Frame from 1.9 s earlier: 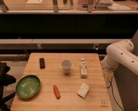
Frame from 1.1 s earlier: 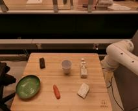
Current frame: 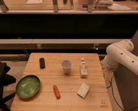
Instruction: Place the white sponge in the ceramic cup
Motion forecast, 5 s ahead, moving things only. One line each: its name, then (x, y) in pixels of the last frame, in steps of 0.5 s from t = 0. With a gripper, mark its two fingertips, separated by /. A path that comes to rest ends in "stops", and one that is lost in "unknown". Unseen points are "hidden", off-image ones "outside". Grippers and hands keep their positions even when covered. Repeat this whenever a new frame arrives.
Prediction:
robot's right gripper: (107, 80)/(103, 65) (102, 84)/(97, 69) (101, 86)/(95, 70) (98, 87)/(91, 72) (96, 89)/(87, 74) (94, 90)/(85, 76) (92, 91)/(82, 78) (91, 92)/(80, 79) (90, 93)/(79, 81) (90, 94)/(79, 83) (90, 95)/(79, 84)

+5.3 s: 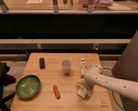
white sponge: (83, 90) (83, 90) (83, 90) (83, 90) (84, 92) (85, 91) (85, 90) (86, 87) (86, 84) (86, 81) (86, 78)
robot's right gripper: (90, 95)/(79, 84) (90, 96)/(78, 85) (90, 97)/(79, 86) (89, 97)/(80, 87) (87, 94)/(82, 90) (86, 92)/(84, 91) (86, 91)/(85, 90) (86, 89)/(85, 88) (87, 85)/(86, 84) (87, 82)/(85, 81) (86, 79)/(85, 78)

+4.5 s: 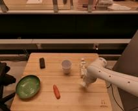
white sponge: (86, 81) (86, 78) (85, 74) (83, 71) (81, 68) (79, 66) (77, 65) (76, 64) (74, 63) (73, 62) (72, 62)
grey ceramic cup: (66, 67) (66, 67) (66, 67) (66, 67) (66, 67) (66, 67) (66, 67) (66, 66) (65, 66) (64, 65) (63, 65)
robot's right gripper: (87, 82)/(85, 81) (86, 79)/(85, 78) (85, 74)/(83, 73) (84, 72)/(83, 71) (83, 70)/(82, 69) (80, 68)/(79, 67) (78, 66)/(77, 65) (77, 65)/(76, 64) (76, 64)/(75, 63) (75, 63)/(74, 63) (74, 62)/(73, 62)

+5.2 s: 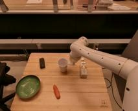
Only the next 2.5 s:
white sponge: (72, 61) (72, 61) (71, 60) (69, 60) (69, 60) (67, 60)
grey ceramic cup: (63, 65) (62, 65) (61, 65) (60, 64) (60, 64) (58, 64)
robot's right gripper: (74, 62)/(73, 62) (73, 62)/(72, 61) (72, 61)/(71, 61) (71, 61)/(70, 60) (70, 61)/(69, 60) (68, 61)/(67, 61)

